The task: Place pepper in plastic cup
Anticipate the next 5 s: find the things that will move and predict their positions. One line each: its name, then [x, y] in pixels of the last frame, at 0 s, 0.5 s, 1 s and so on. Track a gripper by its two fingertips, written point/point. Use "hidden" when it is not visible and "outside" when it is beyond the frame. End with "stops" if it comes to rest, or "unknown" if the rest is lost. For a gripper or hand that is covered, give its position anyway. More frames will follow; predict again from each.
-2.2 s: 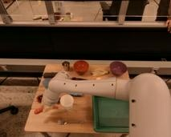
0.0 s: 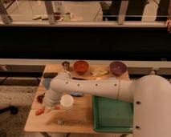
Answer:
red pepper: [47, 109] [47, 111] [46, 113] [43, 110] [35, 102] [28, 92] [26, 83] [25, 79] [26, 79] [27, 79] [29, 81]
robot's right gripper: [45, 113]/[43, 108] [45, 115]/[42, 109] [44, 116]/[41, 110] [40, 110]/[39, 109] [37, 102]/[37, 100] [25, 90]/[25, 88] [25, 81]/[25, 80] [24, 77]/[24, 76] [24, 78]/[24, 75] [23, 77]/[22, 74] [29, 82]/[28, 79]

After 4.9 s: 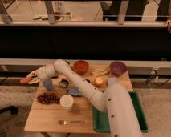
red pepper: [28, 80] [34, 83] [33, 83] [34, 81] [36, 80] [38, 79] [40, 78] [41, 79] [43, 81] stops
robot's right gripper: [28, 81]/[27, 77] [33, 84]/[33, 81] [32, 83]/[31, 78] [33, 82]/[32, 77] [38, 79]/[37, 74] [39, 79]/[38, 75] [39, 82]/[38, 72] [42, 86]/[39, 69] [41, 86]/[38, 69] [42, 86]/[38, 68] [45, 87]/[41, 69]

